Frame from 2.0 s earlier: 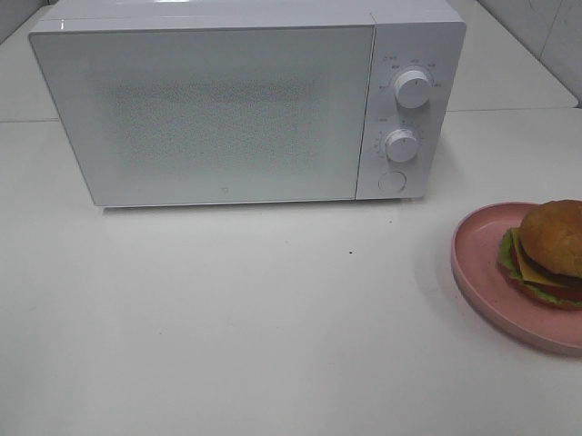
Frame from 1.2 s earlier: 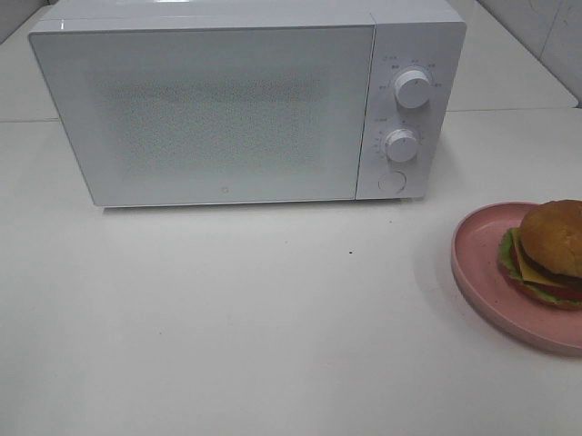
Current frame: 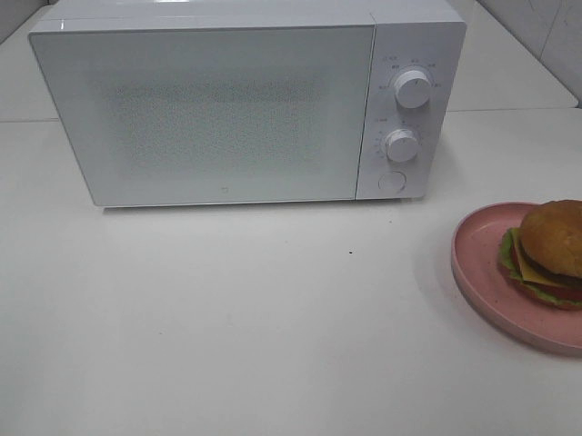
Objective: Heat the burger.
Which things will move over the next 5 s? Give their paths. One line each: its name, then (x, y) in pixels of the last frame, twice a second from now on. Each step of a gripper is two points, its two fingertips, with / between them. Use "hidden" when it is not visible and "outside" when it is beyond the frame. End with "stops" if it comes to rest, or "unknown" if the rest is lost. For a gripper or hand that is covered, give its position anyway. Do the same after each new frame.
right gripper: outside outside outside outside outside outside (518, 169)/(538, 150) (412, 208)/(426, 193) (380, 213)/(387, 207) (365, 199)/(371, 195) (357, 185)/(361, 184)

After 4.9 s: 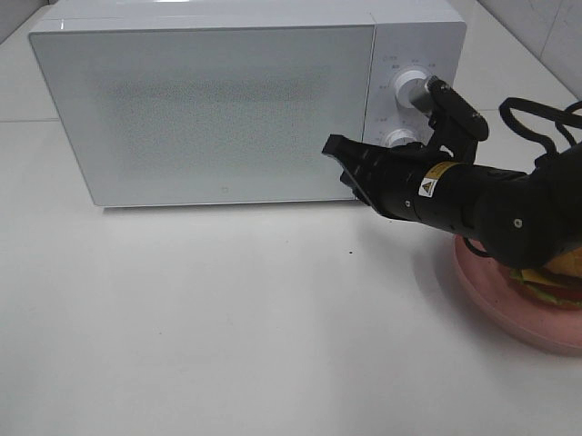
white microwave door: (213, 115) (213, 115) (213, 115) (213, 115) (213, 115) (213, 115) (200, 142) (183, 171) (159, 188) (135, 204) (130, 207)
right gripper: (355, 187)/(359, 185) (366, 177)/(368, 181) (387, 188)/(388, 192) (388, 181)/(390, 185) (390, 180)/(392, 183) (389, 181)/(391, 184) (389, 182)/(391, 185) (388, 184)/(390, 187) (384, 188)/(387, 188) (380, 193)/(384, 190) (389, 203)/(394, 200)

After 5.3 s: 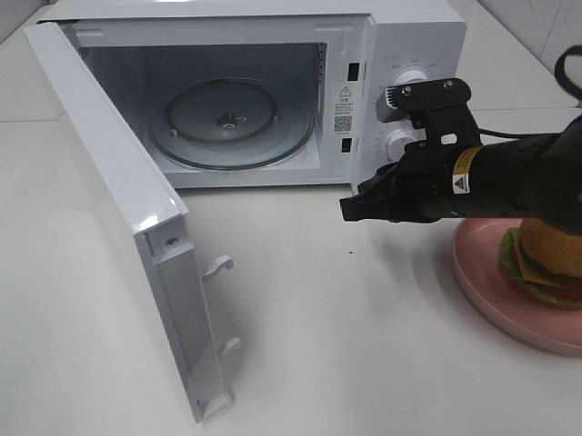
pink plate: (554, 277) (554, 277) (554, 277) (554, 277) (554, 277) (554, 277) (553, 274) (551, 266) (548, 259) (539, 229) (505, 231)
burger: (557, 254) (557, 254) (557, 254) (557, 254) (557, 254) (557, 254) (555, 251) (552, 241) (549, 232) (550, 197) (516, 191)
right gripper: (396, 210)/(401, 206) (436, 234)/(464, 229) (428, 261)/(482, 247) (424, 287)/(499, 264) (427, 298)/(496, 272) (419, 304)/(479, 277) (428, 308)/(475, 284) (445, 295)/(472, 277) (463, 282)/(469, 271) (474, 269)/(480, 257) (469, 289)/(474, 275)

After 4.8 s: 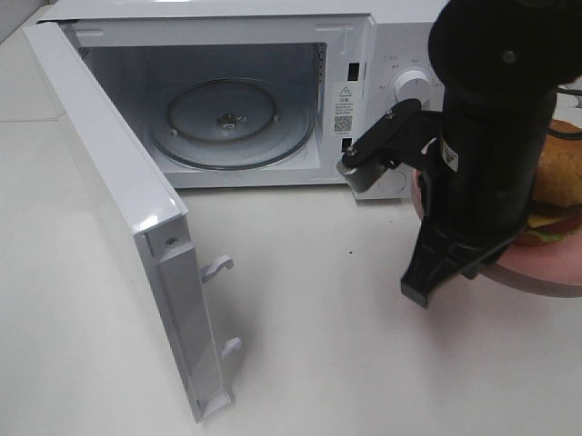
pink plate: (520, 221) (482, 247) (403, 234) (337, 228) (296, 217) (266, 198) (228, 171) (211, 138) (219, 123) (234, 116) (236, 124)
burger: (538, 183) (483, 204) (409, 197) (340, 192) (299, 181) (271, 165) (233, 140) (215, 109) (226, 97) (258, 94) (263, 101)
right gripper: (471, 275)/(476, 262) (466, 310)/(469, 296) (436, 311)/(435, 295) (405, 295)/(401, 281) (376, 280)/(372, 265) (342, 254)/(338, 241) (294, 222)/(292, 209) (268, 189)/(267, 175) (250, 174)/(251, 161) (235, 163)/(236, 153) (233, 169)/(236, 158)

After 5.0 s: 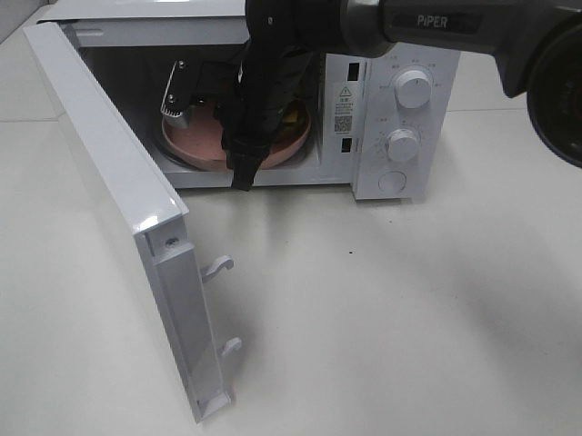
right gripper: (233, 169)/(236, 158) (230, 180)/(248, 170) (230, 186)/(264, 165) (229, 192)/(279, 161) (240, 191)/(294, 162) (250, 194)/(308, 167) (328, 188)/(394, 164) (423, 179)/(497, 160) (492, 173)/(572, 158) outside outside

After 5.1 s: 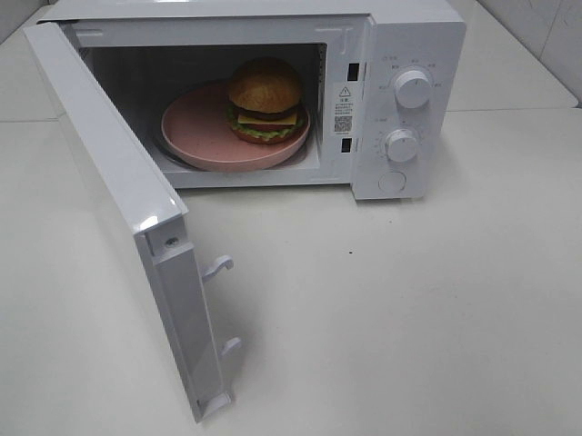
white microwave door: (130, 207) (130, 207) (130, 207) (130, 207) (130, 207) (130, 207) (130, 207) (161, 185) (209, 139) (213, 118) (213, 116)
left gripper: outside outside outside outside outside outside outside (93, 157)/(89, 151) (161, 132)/(157, 126) (225, 122)/(221, 117) (271, 126)/(266, 122)

